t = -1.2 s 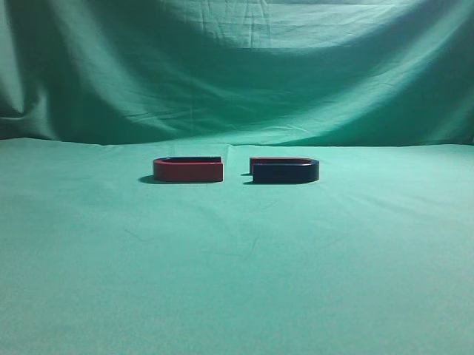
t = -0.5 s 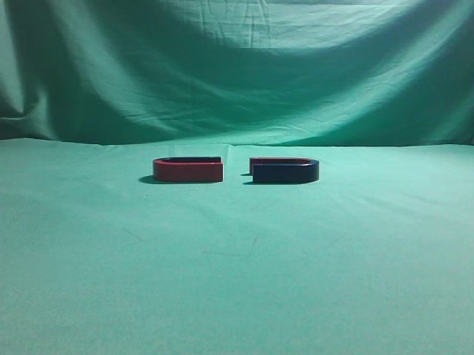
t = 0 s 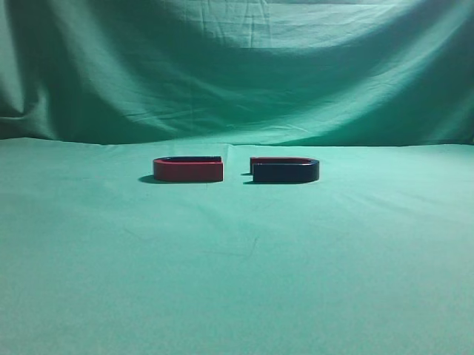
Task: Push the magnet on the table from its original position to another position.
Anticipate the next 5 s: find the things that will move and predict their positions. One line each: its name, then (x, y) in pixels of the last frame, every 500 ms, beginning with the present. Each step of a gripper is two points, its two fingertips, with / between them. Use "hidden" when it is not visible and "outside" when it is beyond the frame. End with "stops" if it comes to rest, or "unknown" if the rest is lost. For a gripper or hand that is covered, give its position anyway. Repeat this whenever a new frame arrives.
red and blue horseshoe magnet: (284, 170) (284, 170) (284, 170) (284, 170) (284, 170) (284, 170) (261, 169) (257, 170) stops
robot's right gripper: outside outside outside (450, 62)/(450, 62) (351, 135)/(351, 135) (330, 171)/(330, 171) (298, 171)/(298, 171) (293, 144)/(293, 144) outside outside outside

